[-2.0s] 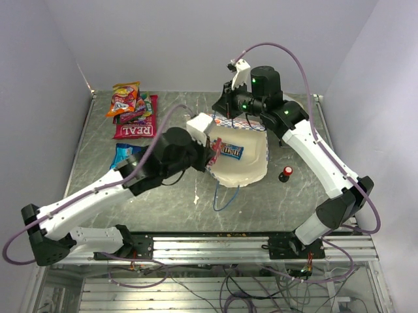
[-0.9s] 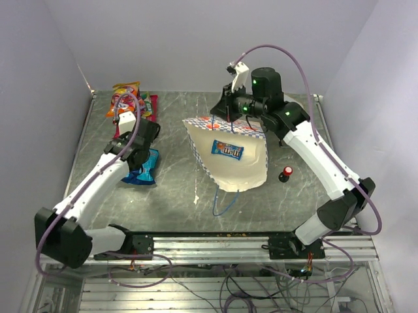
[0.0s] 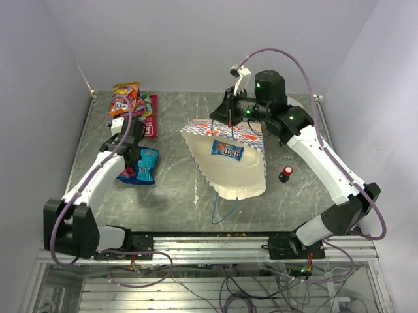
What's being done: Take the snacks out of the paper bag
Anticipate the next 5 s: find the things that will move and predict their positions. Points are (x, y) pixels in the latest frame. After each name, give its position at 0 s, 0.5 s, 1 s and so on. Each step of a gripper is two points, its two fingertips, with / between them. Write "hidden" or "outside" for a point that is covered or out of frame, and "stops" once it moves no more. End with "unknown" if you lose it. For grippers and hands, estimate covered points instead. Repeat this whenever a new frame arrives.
checkered paper bag: (229, 155) (228, 154) (228, 151) (227, 152) (220, 158) (213, 163) (212, 163) (214, 161) (213, 159) (216, 163) (217, 162)
blue M&M's packet: (227, 150) (227, 150) (227, 150) (227, 150) hidden hidden hidden hidden (225, 163) (227, 167) hidden
robot's left gripper: (121, 162)/(130, 158) (128, 152)/(149, 143) (146, 146)/(165, 140) (178, 137)/(193, 140) (215, 163)/(231, 175) (199, 174)/(215, 182) (190, 172)/(208, 179) (196, 174)/(205, 174) (219, 170)/(225, 171) (222, 168)/(233, 174) (222, 158)/(234, 171)
robot's right gripper: (210, 116)/(210, 116) (205, 119)/(206, 119) (200, 117)/(201, 117) (199, 115)/(199, 115) (184, 122)/(184, 122) (187, 121)/(187, 121) (188, 122)/(189, 121) (194, 122)/(194, 122) (209, 125)/(209, 125) (210, 132)/(210, 131) (209, 135)/(209, 134)

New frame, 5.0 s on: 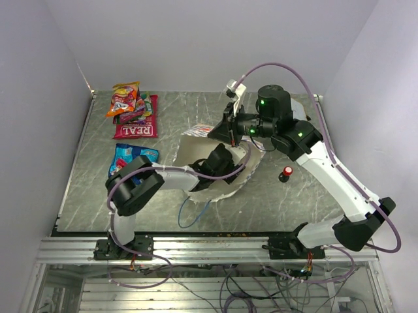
checkered paper bag: (217, 162) (218, 164) (218, 165) (218, 166) (217, 166) (219, 162) (218, 158) (217, 156) (216, 160) (213, 171) (202, 171)
blue M&M's packet: hidden (213, 160) hidden hidden (214, 175) (206, 170) hidden (124, 148) (123, 156) stops
robot's left gripper: (222, 157)/(234, 171) (219, 155)/(231, 167) (218, 164)/(222, 167) (219, 173)/(221, 175) (217, 174)/(219, 175) (206, 167)/(208, 168) (143, 121)/(147, 121) (128, 143)/(131, 143) (130, 158)/(142, 156) (125, 150)/(145, 143) (132, 147)/(151, 139)
robot's right gripper: (208, 134)/(208, 134) (203, 131)/(203, 131) (201, 128)/(201, 128) (204, 126)/(204, 126) (207, 121)/(207, 121) (206, 121)/(206, 121) (210, 120)/(211, 119) (210, 121)/(210, 121) (207, 123)/(208, 123) (201, 120)/(202, 120) (204, 105)/(204, 105)

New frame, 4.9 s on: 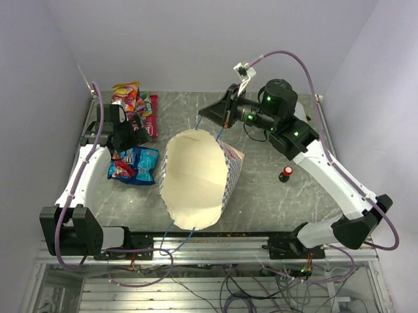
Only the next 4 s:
checkered paper bag: (199, 177) (210, 157) (217, 143) stops
robot's left gripper: (131, 147)/(150, 139) (131, 141)/(150, 133) (132, 137)/(151, 127) (138, 127)/(155, 117) (161, 103)/(179, 95) (149, 90)/(170, 86) (127, 104)/(148, 98) (98, 111)/(119, 104) (92, 108)/(113, 100)
robot's right gripper: (200, 111)/(200, 111) (226, 99)/(227, 99) (234, 100)/(234, 100) (240, 98)/(240, 98) (231, 89)/(255, 89) (245, 98)/(270, 96) (284, 117)/(310, 118) (305, 121)/(332, 124) (306, 125)/(331, 131)

